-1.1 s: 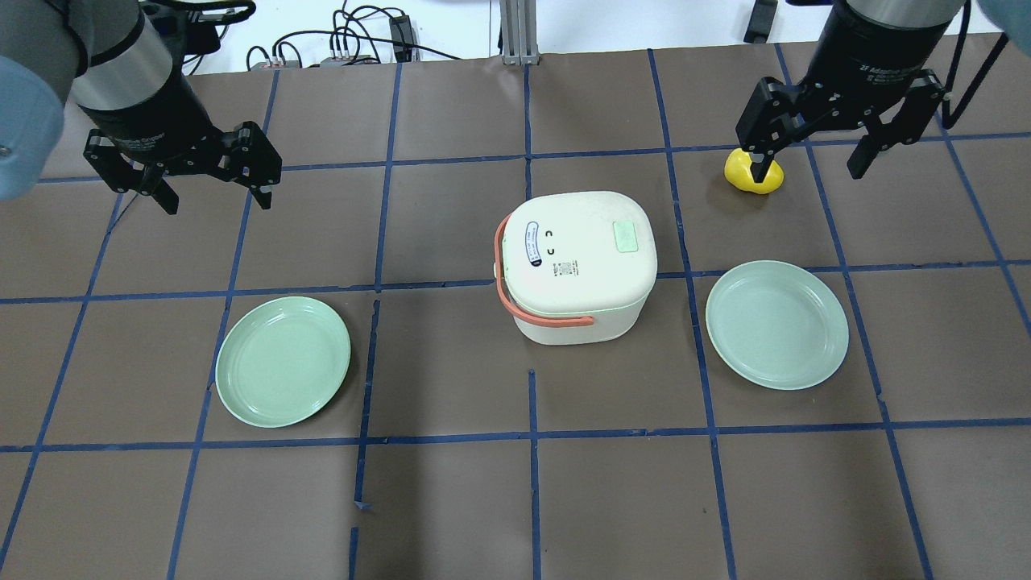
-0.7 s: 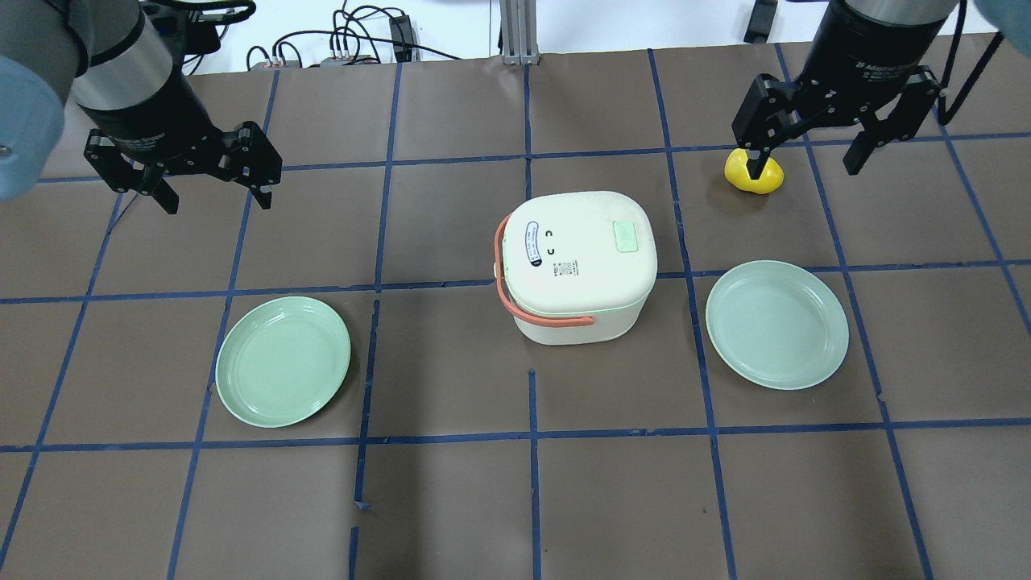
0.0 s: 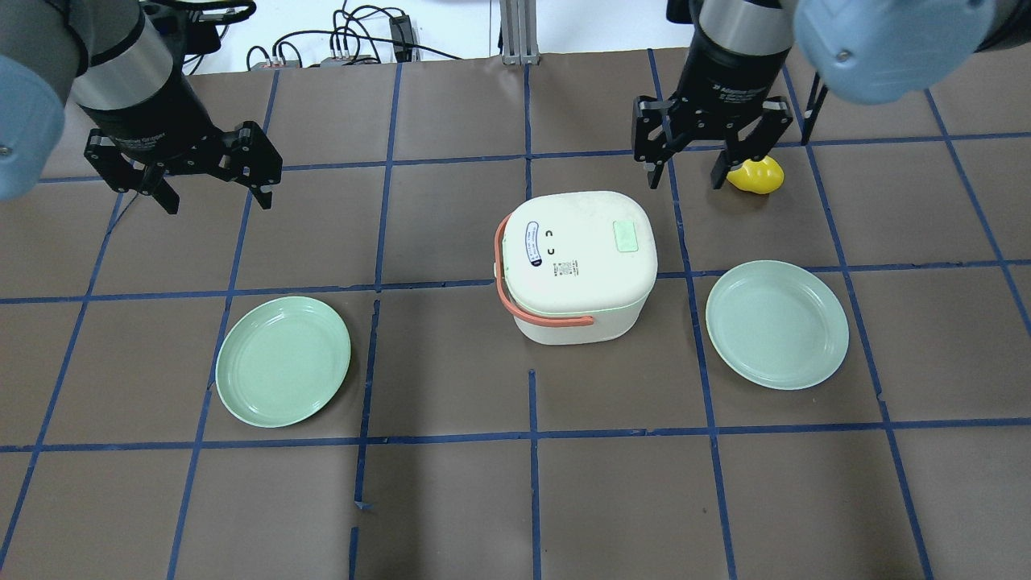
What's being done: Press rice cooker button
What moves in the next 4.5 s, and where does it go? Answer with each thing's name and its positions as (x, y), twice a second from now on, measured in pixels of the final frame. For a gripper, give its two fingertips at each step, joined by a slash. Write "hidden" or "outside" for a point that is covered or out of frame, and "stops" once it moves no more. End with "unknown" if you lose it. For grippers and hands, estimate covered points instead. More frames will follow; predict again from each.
robot's right gripper: (652, 179)/(723, 179) (649, 205)/(652, 205) (635, 212)/(635, 212) (630, 219)/(630, 219) (627, 231)/(627, 231) (626, 231)/(626, 231) (626, 226)/(626, 226) (627, 188)/(642, 189) (677, 128)/(752, 120) (720, 154)/(804, 141)

